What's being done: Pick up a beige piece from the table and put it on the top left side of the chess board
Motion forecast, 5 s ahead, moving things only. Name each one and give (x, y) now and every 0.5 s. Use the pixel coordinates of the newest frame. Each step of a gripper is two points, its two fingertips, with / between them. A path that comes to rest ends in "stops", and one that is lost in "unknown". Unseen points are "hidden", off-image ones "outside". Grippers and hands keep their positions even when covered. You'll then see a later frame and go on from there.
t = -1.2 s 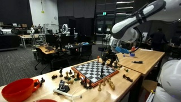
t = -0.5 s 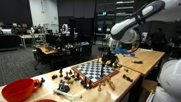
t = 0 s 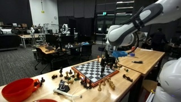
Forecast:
beige chess piece: (104, 82) (104, 82) (104, 82) (105, 81) (104, 79) (101, 76) (98, 72) (92, 69) (85, 66) (79, 63) (79, 64)
black robot gripper: (103, 69)/(111, 69) (103, 74)/(111, 73) (103, 79)/(110, 76) (104, 80)/(108, 78) (103, 78)/(105, 77) (100, 75)/(102, 74) (97, 71)/(99, 70) (91, 68)/(94, 67) (85, 65)/(87, 65) (78, 62)/(80, 62) (78, 63)/(80, 62)

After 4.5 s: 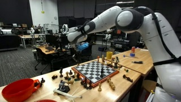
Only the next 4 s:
black robot gripper: (77, 62)/(79, 61) (78, 63)/(80, 63) (78, 64)/(80, 64) (78, 65)/(81, 63) (77, 65)/(83, 63) (79, 60)/(86, 58) (85, 54)/(93, 53) (94, 53)/(102, 54) (96, 53)/(104, 54)

